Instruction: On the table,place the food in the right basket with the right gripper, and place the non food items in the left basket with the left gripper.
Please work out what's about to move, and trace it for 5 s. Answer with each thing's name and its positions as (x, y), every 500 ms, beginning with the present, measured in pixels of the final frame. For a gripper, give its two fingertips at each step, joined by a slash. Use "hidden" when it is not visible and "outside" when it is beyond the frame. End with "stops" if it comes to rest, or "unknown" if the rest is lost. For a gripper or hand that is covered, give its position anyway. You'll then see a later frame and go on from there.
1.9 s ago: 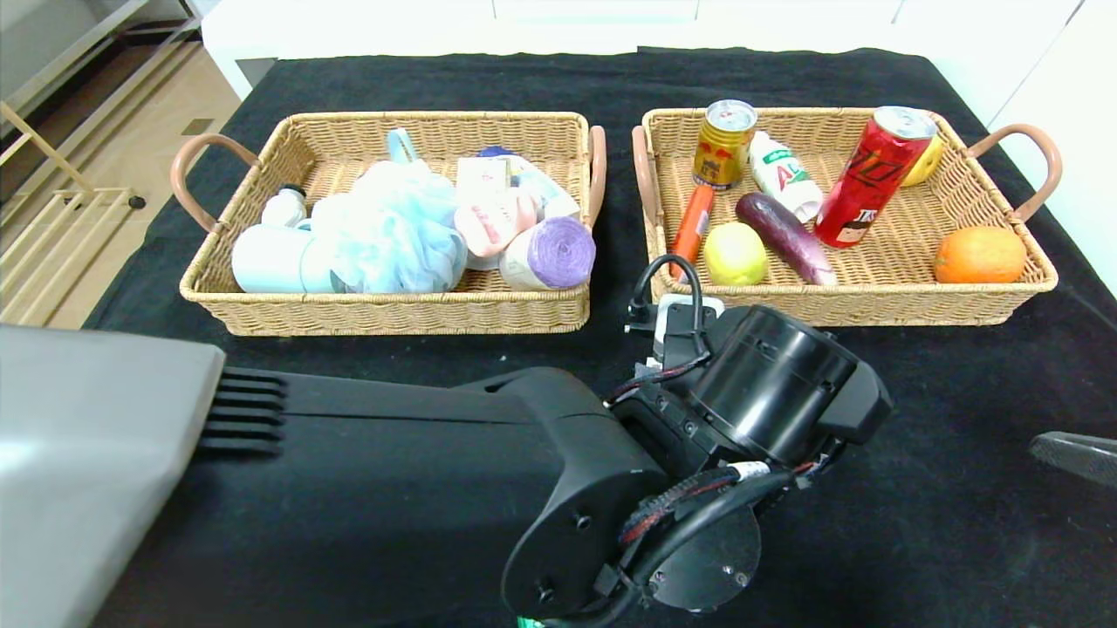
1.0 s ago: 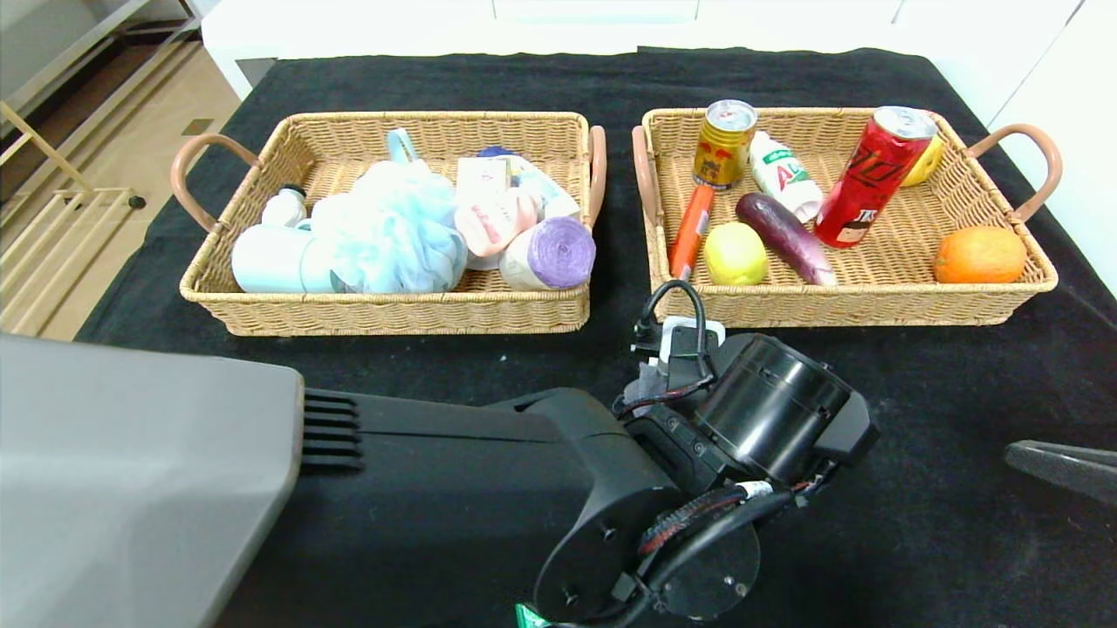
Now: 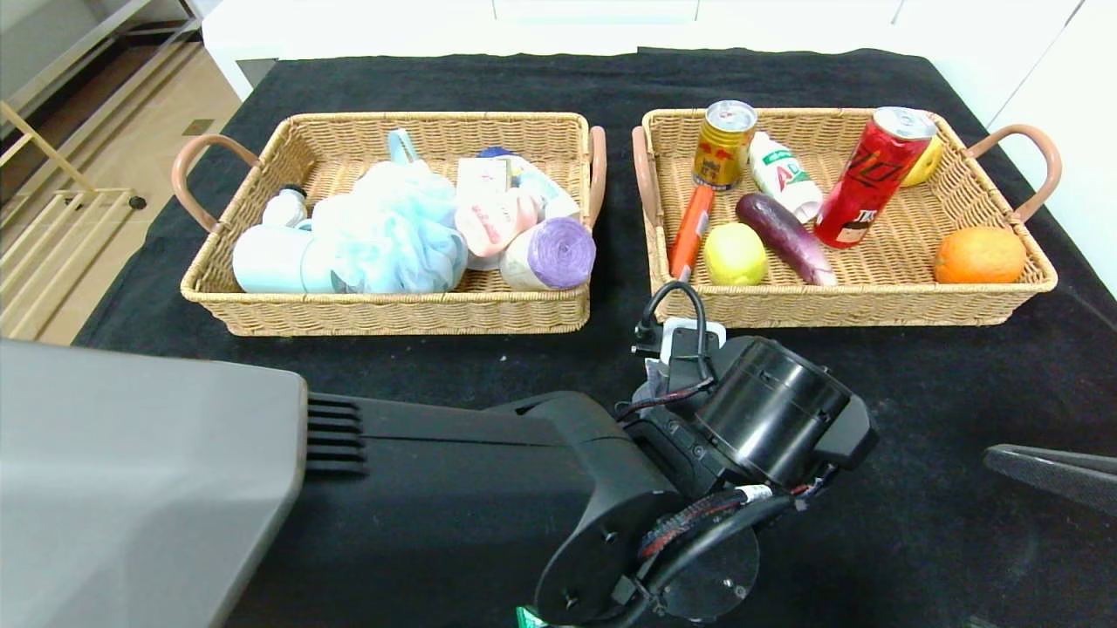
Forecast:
gray towel: hidden hidden hidden hidden (211, 208) (186, 142) (221, 117) (269, 133) (301, 172) (314, 194) (314, 194)
left gripper: (695, 488)/(674, 475) (682, 464)/(661, 450) (548, 370)/(530, 356) (406, 271)/(391, 257) (272, 175)/(261, 161) (234, 114)/(225, 103) (256, 93)/(248, 82) (297, 114)/(289, 101) (329, 132)/(311, 117) (350, 153)/(322, 135) (363, 200)/(338, 179)
right gripper: (984, 455)/(965, 626) (1004, 441)/(986, 612) (998, 442)/(981, 609) (991, 444)/(973, 608) (984, 446)/(966, 605) (979, 442)/(956, 593) (977, 439)/(950, 586) (978, 434)/(949, 577) (979, 432)/(946, 571) (974, 435)/(941, 573) (966, 439)/(933, 575)

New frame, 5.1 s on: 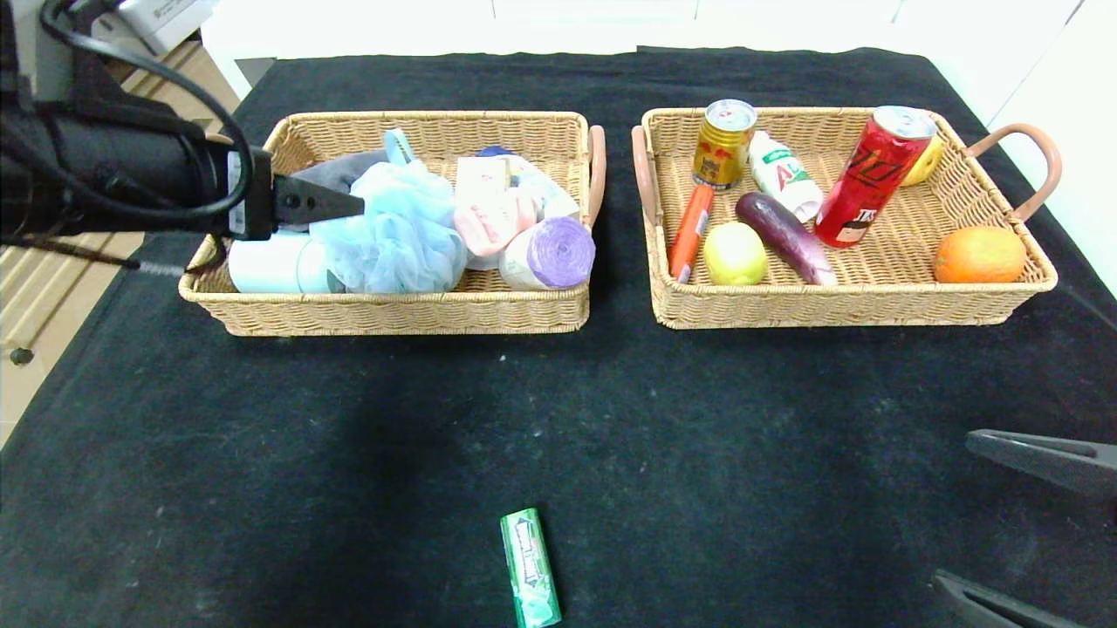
left gripper: (365, 206)/(340, 185) (431, 295)/(373, 269) (497, 385)/(406, 354) (552, 464)/(439, 429) (577, 514)/(463, 481) (581, 547)/(464, 520) (584, 567)/(466, 543) (577, 572)/(476, 554) (562, 572)/(489, 562) (548, 569)/(510, 565) (557, 544)/(519, 540)
right gripper: (965, 440)/(932, 576) (948, 442)/(913, 574) (931, 445)/(894, 573) (919, 447)/(880, 572) stops

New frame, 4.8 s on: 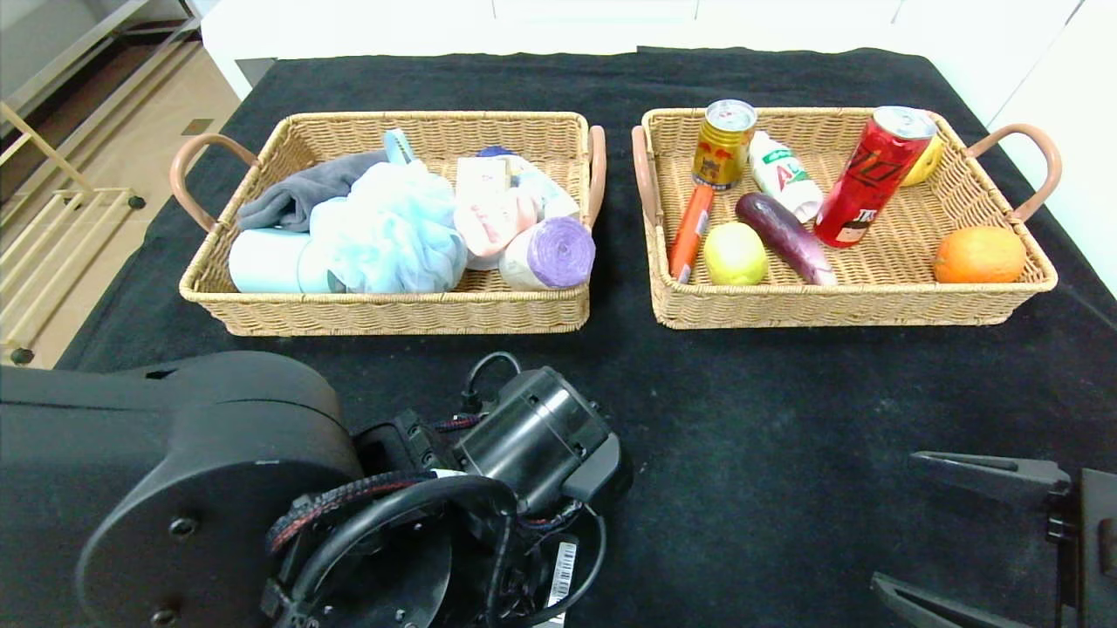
green chewing gum pack: hidden (553, 501) (624, 476) (699, 449) (763, 428) (756, 442) stops
left gripper: (548, 569)/(510, 565) (571, 507)/(533, 501) (642, 479)/(605, 472) (717, 453)/(681, 444) (781, 433)/(746, 423) (780, 446)/(733, 437) (790, 464)/(702, 436) (748, 503)/(658, 442) (682, 488)/(587, 429) (616, 473)/(516, 416) (566, 461)/(463, 406)
right gripper: (909, 455)/(871, 579) (921, 447)/(882, 571) (955, 431)/(915, 557) (990, 415)/(949, 543) (1021, 401)/(978, 529) (1019, 399)/(974, 523) (1015, 402)/(970, 525) (1001, 408)/(957, 527) (974, 407)/(925, 513) (946, 406)/(893, 499) (899, 394)/(854, 461)

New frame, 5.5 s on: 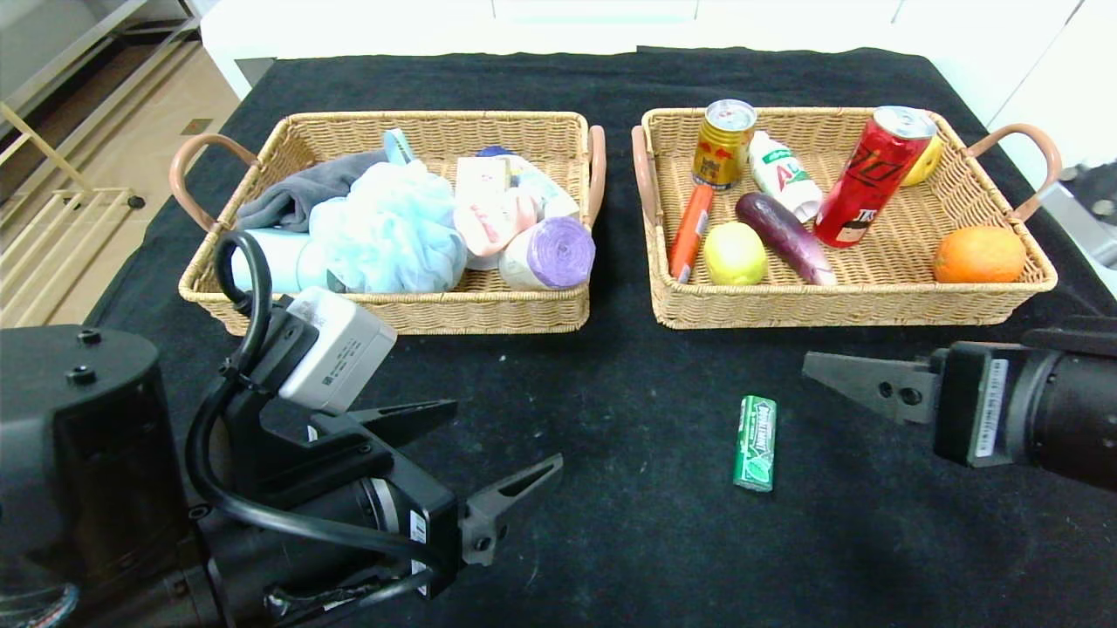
green chewing gum pack: (756, 443) (756, 443) (756, 443) (756, 443) (756, 443) (757, 443) (759, 443) (766, 433) (776, 419) (785, 401) (785, 321)
left gripper: (562, 455)/(457, 403) (561, 453)/(456, 400) (558, 449)/(453, 397) (552, 442)/(447, 392) (546, 438)/(441, 387) stops
right gripper: (806, 358)/(803, 366) (756, 345)/(743, 354) (749, 356)/(711, 366) (796, 404)/(710, 399) (805, 430)/(705, 420) (793, 437)/(720, 429) (782, 443)/(734, 439) (786, 435)/(746, 432) (795, 421)/(756, 419) (805, 403)/(766, 401) (805, 324)/(767, 322)

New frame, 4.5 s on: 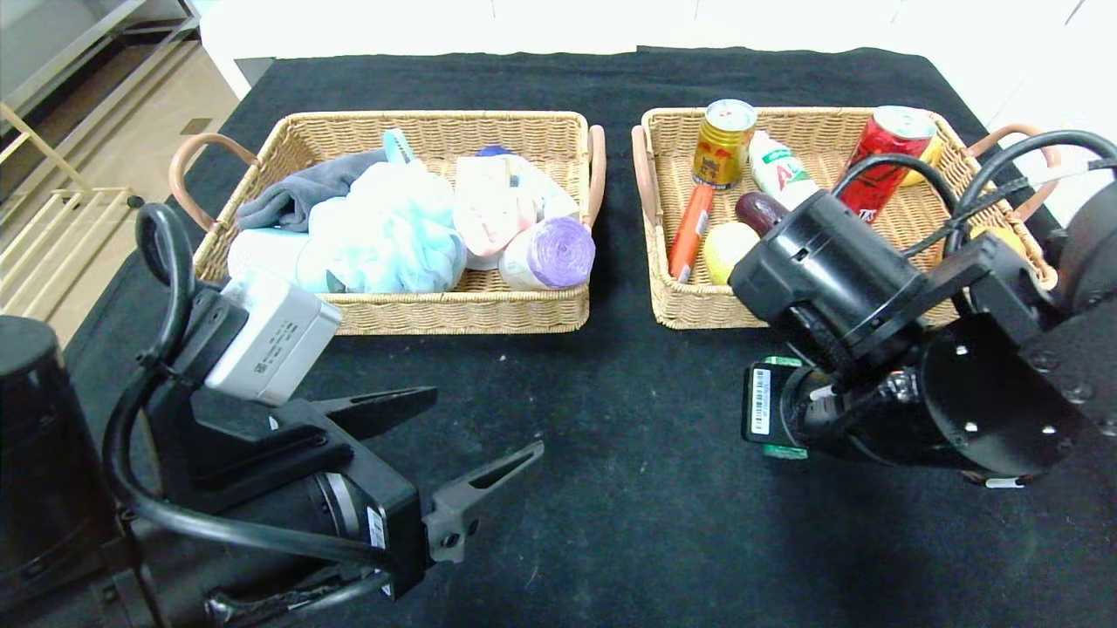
green chewing gum pack: (785, 406) (785, 326) (785, 246) (775, 188) (754, 215) (744, 229) stops
left gripper: (543, 441)/(438, 389) (543, 443)/(438, 389) (544, 444)/(438, 389) (543, 440)/(437, 386) (541, 440)/(435, 384) (539, 436)/(431, 379) (492, 380)/(377, 342) (374, 398)/(249, 356) (173, 509)/(37, 457) outside outside
right gripper: (805, 408)/(766, 406) (805, 329)/(767, 327) (805, 250)/(767, 248) (794, 194)/(756, 193) (773, 218)/(735, 215) (776, 221)/(723, 215) (794, 253)/(759, 262) (929, 309)/(922, 316) outside outside outside

